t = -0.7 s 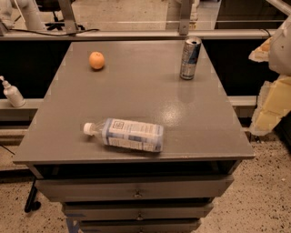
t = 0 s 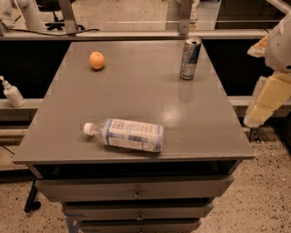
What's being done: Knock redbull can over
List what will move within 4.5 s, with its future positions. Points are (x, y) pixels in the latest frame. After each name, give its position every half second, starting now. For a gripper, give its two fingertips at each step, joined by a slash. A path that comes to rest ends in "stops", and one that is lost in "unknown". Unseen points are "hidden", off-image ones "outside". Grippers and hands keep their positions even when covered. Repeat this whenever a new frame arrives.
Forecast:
blue and silver Red Bull can: (191, 58) (191, 58) (191, 58) (191, 58) (191, 58) (189, 58) (177, 65) (165, 74) (162, 78) (160, 80)
robot gripper with yellow fingers: (248, 124)/(249, 52) (230, 108)/(238, 49) (211, 92)/(228, 45) (195, 79)/(216, 43) (183, 74)/(200, 44) (180, 73)/(191, 44) (181, 78)/(184, 47) (183, 83)/(179, 51) (182, 87)/(176, 52) (181, 89)/(174, 53)

